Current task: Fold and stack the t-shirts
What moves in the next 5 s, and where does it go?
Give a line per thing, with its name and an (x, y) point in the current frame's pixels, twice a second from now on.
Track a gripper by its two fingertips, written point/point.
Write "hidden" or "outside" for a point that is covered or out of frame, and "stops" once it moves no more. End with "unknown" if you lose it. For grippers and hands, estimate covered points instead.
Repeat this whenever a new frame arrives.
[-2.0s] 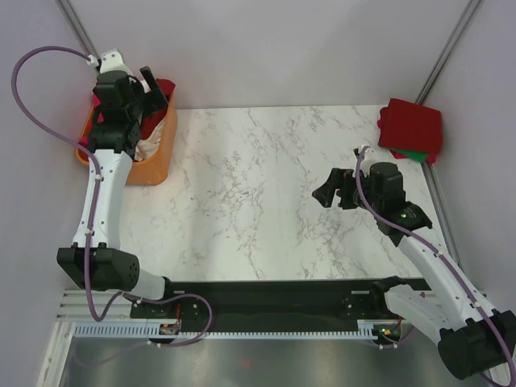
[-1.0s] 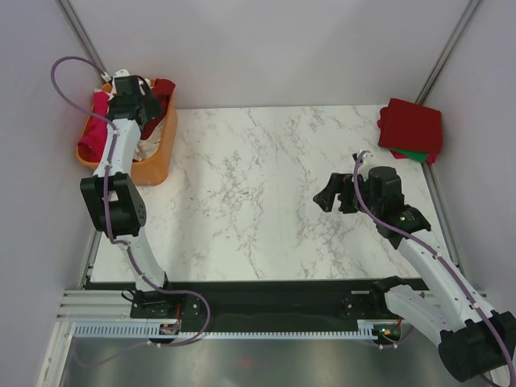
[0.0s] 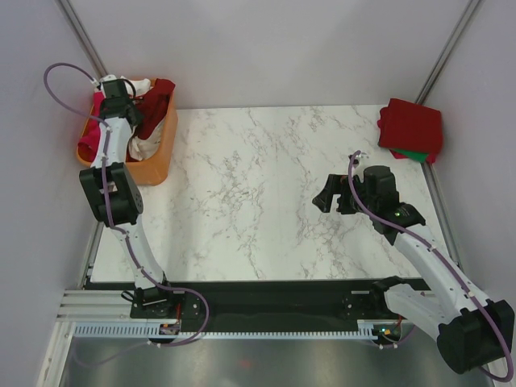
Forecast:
white t-shirt with red Coca-Cola print: (140, 126) (134, 101) (156, 113) (203, 162) (250, 211) (270, 232) (270, 232) (273, 230) (276, 227) (282, 226) (291, 224)
robot's left gripper: (134, 120)/(134, 120) (121, 49)/(121, 49) outside (275, 118)/(281, 114) (264, 147)/(286, 143) (222, 230)/(245, 228) (218, 234)/(241, 232) (225, 267)/(250, 270) (238, 292)/(261, 299) (247, 291)/(247, 291) (211, 232)/(224, 231)
robot's right gripper: (314, 200)/(336, 200) (314, 201)/(336, 200) (319, 196)/(343, 195) (357, 176)/(387, 183) (325, 197)/(349, 199) (289, 212)/(310, 210) (292, 207)/(301, 206) (316, 180)/(316, 180) (337, 164)/(337, 164) (347, 169)/(347, 169) (370, 155)/(370, 155)

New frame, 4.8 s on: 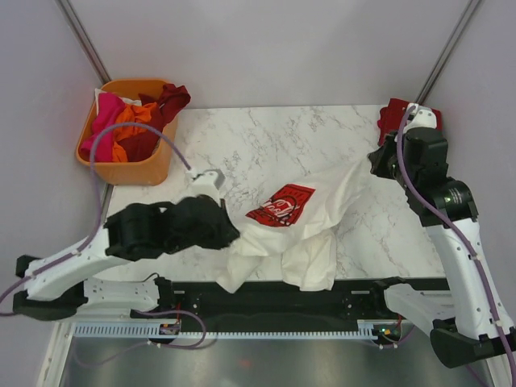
white t-shirt with red Coca-Cola print: (292, 223) (291, 226) (290, 228) (289, 231) (288, 231) (287, 231) (285, 231) (296, 212) (336, 257) (297, 220) (271, 191)
robot's left gripper: (239, 235)/(240, 235) (200, 247)/(223, 244) (211, 262)/(222, 259) (213, 265)/(224, 262) (209, 265)/(218, 262) (215, 256)/(215, 256) (212, 231)/(212, 231) (177, 174)/(177, 174) (111, 169)/(111, 169) (202, 90)/(202, 90) (193, 141)/(213, 130)
robot's right gripper: (371, 155)/(371, 155) (365, 162)/(365, 162) (361, 166)/(361, 166) (359, 168)/(359, 168) (359, 169)/(359, 169) (358, 169)/(358, 169) (359, 165)/(359, 165) (443, 144)/(443, 144) outside (377, 30)/(377, 30) (331, 107)/(356, 110)

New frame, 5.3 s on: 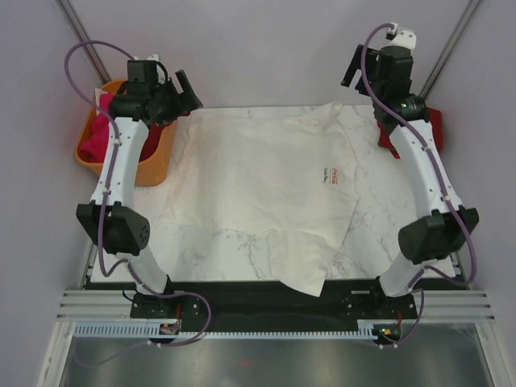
white t-shirt with red Coca-Cola print: (268, 183) (268, 183) (268, 183) (269, 184) (275, 187) (291, 194) stops
robot's left gripper: (180, 117)/(203, 106) (188, 198)/(212, 190) (169, 212)/(192, 203) (172, 219)/(184, 214) (188, 224)/(188, 224) (197, 246)/(207, 237) (188, 228)/(204, 218) (183, 221)/(201, 213) stops
robot's right gripper: (348, 74)/(378, 82) (320, 197)/(345, 204) (330, 217)/(355, 225) (332, 223)/(343, 227) (354, 220)/(354, 220) (373, 221)/(389, 244) (343, 131)/(356, 141) (330, 119)/(340, 125) (328, 126)/(338, 132) (333, 133)/(342, 138) (332, 133)/(338, 137)

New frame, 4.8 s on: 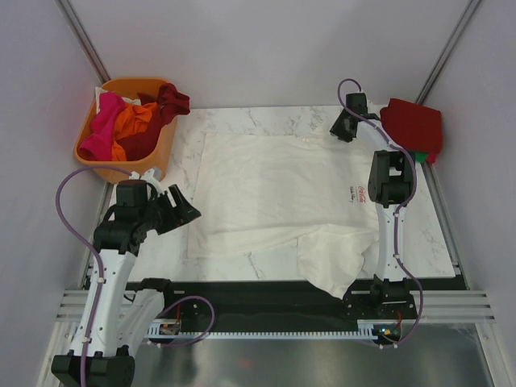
robot's left gripper: (182, 220)/(199, 213) (182, 220)/(199, 213) (182, 220)/(199, 213) (181, 220)/(198, 212) (181, 220)/(198, 212) (180, 219)/(197, 212) (179, 219)/(196, 212) (178, 219)/(196, 212) (177, 220)/(196, 212) (195, 248)/(216, 236) (188, 261)/(209, 247)
robot's right gripper: (333, 133)/(340, 137) (334, 134)/(334, 134) (318, 109)/(318, 109) (303, 96)/(309, 108) (337, 67)/(354, 81) (300, 264)/(327, 265) (325, 277)/(344, 280) (323, 282)/(342, 286) (330, 286)/(330, 286) (324, 274)/(325, 274) (321, 268)/(321, 268)

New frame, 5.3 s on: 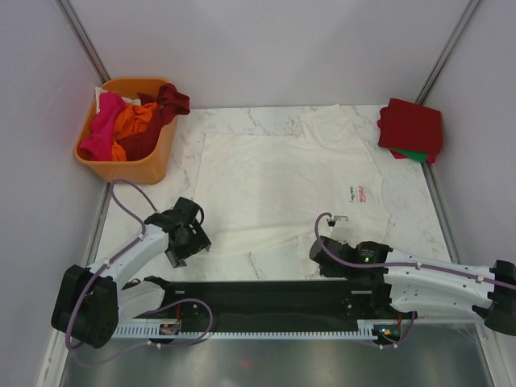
white t-shirt with red Coca-Cola print: (291, 192) (291, 190) (291, 188) (291, 185) (291, 179) (291, 173) stops
robot's left gripper: (186, 262)/(206, 249) (191, 257)/(197, 253) (202, 247)/(202, 247) (206, 223)/(206, 223) (200, 209)/(200, 209) (197, 194)/(197, 194) (201, 191)/(201, 191) (201, 186)/(203, 185) (185, 166)/(203, 157) (187, 218)/(207, 210) (187, 218)/(205, 210)
robot's right gripper: (322, 266)/(322, 266) (322, 266)/(322, 267) (327, 266)/(327, 266) (317, 231)/(317, 231) (332, 198)/(332, 198) (338, 176)/(339, 176) (337, 152)/(337, 152) (326, 151)/(341, 153) (342, 131)/(368, 137) (348, 196)/(374, 205) (359, 205)/(383, 217)

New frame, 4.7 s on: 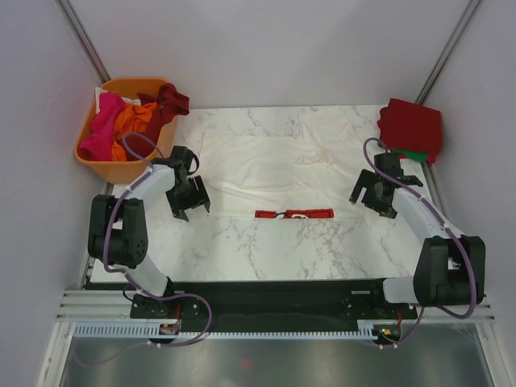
white t-shirt with red Coca-Cola print: (290, 171) (289, 171) (290, 180) (291, 189) stops
robot's left gripper: (188, 219)/(207, 211) (193, 213)/(199, 210) (197, 219)/(197, 219) (194, 242)/(211, 230) (187, 216)/(209, 208) (189, 222)/(209, 215) stops
robot's right gripper: (354, 202)/(379, 213) (362, 211)/(380, 223) (375, 219)/(375, 220) (376, 217)/(393, 239) (334, 185)/(341, 188) (322, 185)/(324, 186) (314, 136)/(337, 139) (336, 118)/(357, 125) (326, 125)/(346, 131) (325, 117)/(339, 122) (321, 122)/(330, 126)

